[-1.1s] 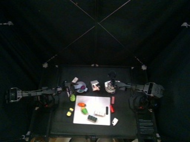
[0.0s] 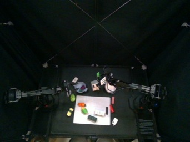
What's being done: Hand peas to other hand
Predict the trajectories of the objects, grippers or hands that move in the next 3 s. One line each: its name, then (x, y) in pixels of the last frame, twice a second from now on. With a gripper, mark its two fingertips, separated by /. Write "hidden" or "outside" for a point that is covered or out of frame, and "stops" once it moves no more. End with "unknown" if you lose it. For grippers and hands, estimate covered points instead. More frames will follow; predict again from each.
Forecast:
green toy pea pod: (99, 76) (95, 79) stops
left gripper: (80, 88)/(78, 84) (80, 83)/(78, 78) (88, 80)/(87, 76) (91, 80)/(90, 76) (92, 81)/(90, 77) (93, 81)/(91, 77) (93, 81)/(92, 78)
right gripper: (98, 79)/(99, 76) (94, 82)/(96, 79) (93, 82)/(95, 80) (93, 82)/(95, 80) (93, 82)/(95, 79) (93, 82)/(95, 79) (92, 83)/(96, 78)

